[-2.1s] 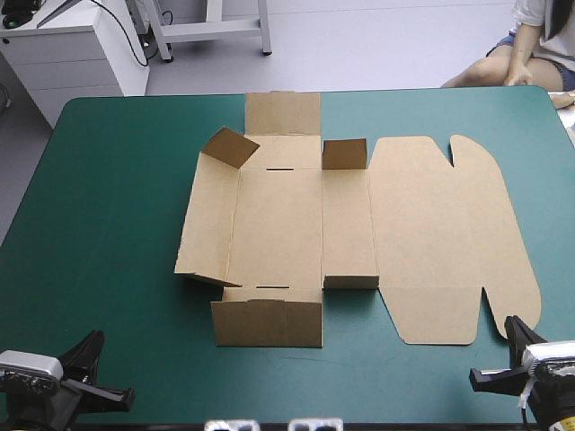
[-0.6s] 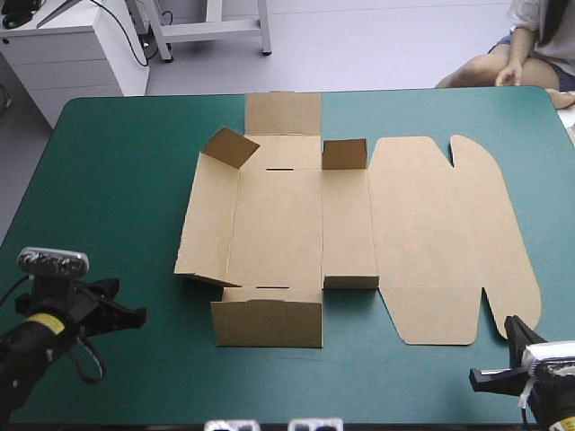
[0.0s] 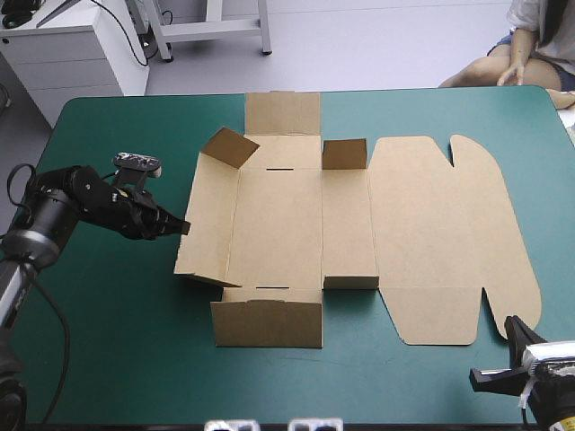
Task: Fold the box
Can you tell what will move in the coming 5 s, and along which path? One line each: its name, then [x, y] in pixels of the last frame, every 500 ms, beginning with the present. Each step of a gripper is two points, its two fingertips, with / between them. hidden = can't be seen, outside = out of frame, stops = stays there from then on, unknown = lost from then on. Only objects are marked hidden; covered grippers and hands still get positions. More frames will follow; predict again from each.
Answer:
brown cardboard box: [352, 230] [352, 230] [352, 230] [353, 230] [354, 229] [353, 226] [338, 228] [308, 273] [301, 277] [303, 279] [304, 281]
left gripper: [176, 228]/[182, 228] [185, 229]/[175, 232] [187, 238]/[170, 242] [207, 235]/[191, 242] [213, 237]/[204, 241] [215, 227]/[211, 229] [209, 190]/[205, 189] [218, 171]/[216, 166] [226, 157]/[226, 152] [232, 160]/[232, 154] [239, 162]/[239, 157]

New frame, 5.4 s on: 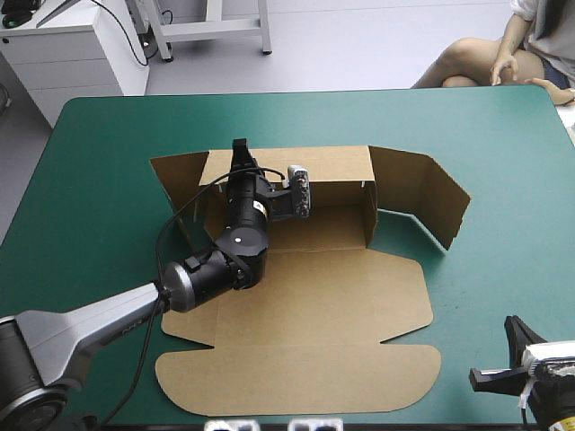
right gripper: [508, 318]/[515, 316] [516, 297]/[524, 295] [455, 137]/[459, 131] [419, 139]/[421, 135] [405, 167]/[407, 163] [394, 196]/[393, 191] [381, 221]/[379, 215] [379, 232]/[375, 225] [372, 238]/[361, 228] [360, 242]/[341, 228] [365, 252]/[342, 236]

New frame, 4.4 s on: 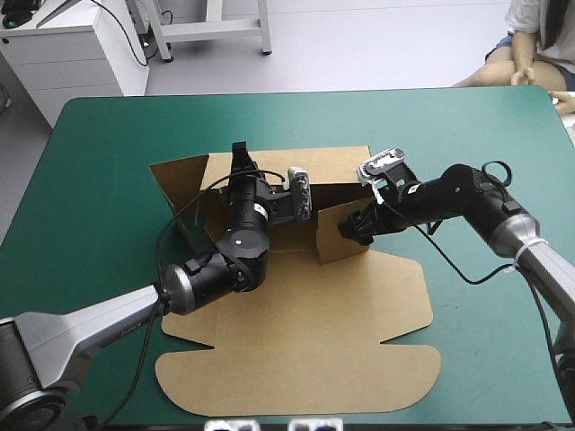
brown cardboard box: [295, 285] [295, 285] [295, 285] [291, 287] [295, 279] [300, 270] [304, 266] [305, 267] [305, 268] [302, 275] [325, 256]
left gripper: [243, 167]/[243, 162] [243, 167]/[243, 162] [243, 167]/[243, 162] [241, 167]/[241, 162] [259, 176]/[253, 169] [279, 187]/[266, 177] [281, 192]/[249, 168] [164, 173]/[150, 157] [93, 185]/[91, 176] [81, 195]/[78, 188] [85, 189]/[81, 183]
right gripper: [359, 241]/[341, 226] [364, 251]/[342, 235] [347, 229]/[367, 233] [357, 222]/[367, 223] [360, 208]/[367, 208] [360, 193]/[367, 193] [360, 185]/[367, 185] [360, 186]/[367, 186] [361, 188]/[367, 188] [363, 187]/[369, 187] [390, 164]/[397, 164]

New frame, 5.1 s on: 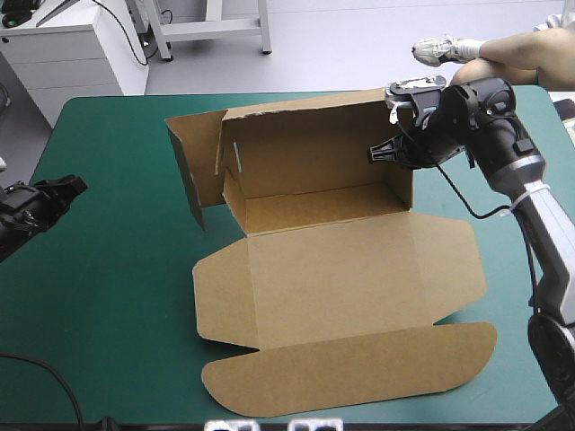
brown cardboard box: [330, 252] [306, 279] [318, 289] [330, 298] [331, 297] [326, 293] [323, 294] [323, 295] [323, 294] [325, 291] [318, 268]
left gripper: [86, 188]/[83, 182] [113, 184]/[108, 178] [112, 182]/[108, 175] [111, 180]/[107, 173] [112, 180]/[107, 173] [112, 181]/[108, 174] [113, 182]/[109, 175] [115, 182]/[110, 175] [118, 184]/[113, 177] [119, 185]/[114, 178] [134, 197]/[131, 190]
right gripper: [395, 159]/[402, 159] [385, 188]/[392, 188] [386, 203]/[393, 202] [386, 213]/[393, 212] [381, 199]/[388, 198] [380, 196]/[392, 195] [368, 179]/[412, 179] [373, 201]/[419, 198] [368, 227]/[411, 225] [376, 218]/[384, 216] [385, 193]/[392, 191]

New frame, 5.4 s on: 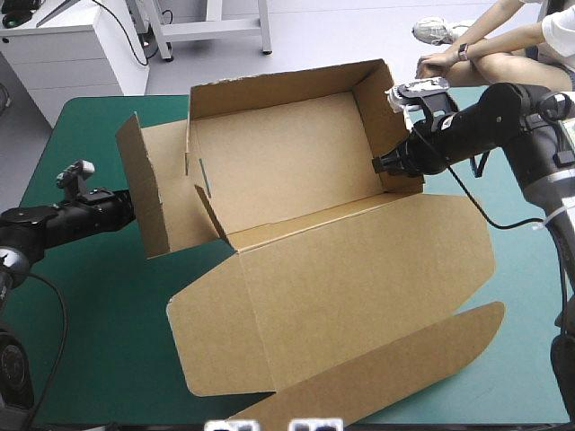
brown cardboard box: [313, 249] [324, 248] [344, 243] [351, 245] [358, 248] [361, 235] [354, 234] [350, 233] [346, 231] [342, 229] [337, 228]
left gripper: [147, 207]/[145, 199] [185, 198]/[183, 190] [218, 163]/[217, 156] [223, 162]/[221, 155] [227, 160]/[225, 153] [248, 166]/[246, 158] [258, 172]/[256, 165] [258, 173]/[251, 169] [257, 173]/[242, 173] [253, 173]/[234, 176] [237, 175]/[223, 177]
right gripper: [392, 171]/[399, 171] [391, 171]/[398, 171] [398, 170]/[405, 169] [402, 172]/[410, 170] [407, 174]/[414, 172] [409, 161]/[416, 160] [398, 159]/[405, 157] [392, 157]/[399, 155] [387, 153]/[395, 152] [383, 151]/[391, 149] [381, 151]/[389, 149]

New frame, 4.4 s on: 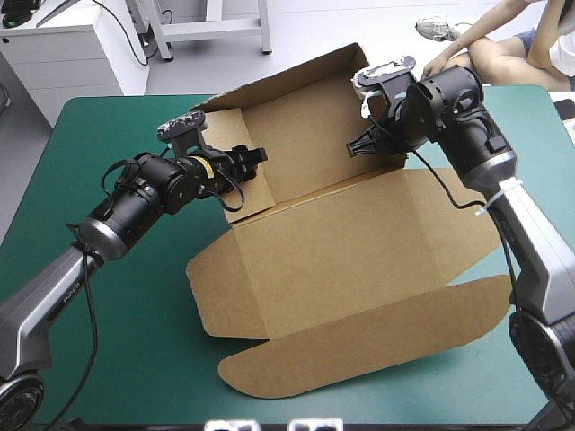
brown cardboard box: [343, 229] [338, 228] [332, 227] [322, 253] [321, 287] [328, 297] [334, 298] stops
left gripper: [255, 173]/[235, 176] [239, 174]/[224, 177] [223, 176]/[213, 178] [229, 180]/[221, 181] [246, 202]/[237, 202] [251, 216]/[242, 216] [251, 225]/[241, 225] [256, 225]/[237, 225] [261, 225]/[233, 225] [250, 205]/[219, 202] [184, 177]/[144, 166]
right gripper: [384, 151]/[391, 149] [382, 151]/[389, 149] [380, 152]/[387, 150] [381, 180]/[389, 180] [389, 219]/[396, 219] [392, 230]/[399, 229] [392, 230]/[401, 229] [385, 225]/[406, 223] [378, 220]/[411, 217] [381, 202]/[420, 196] [392, 194]/[433, 188]

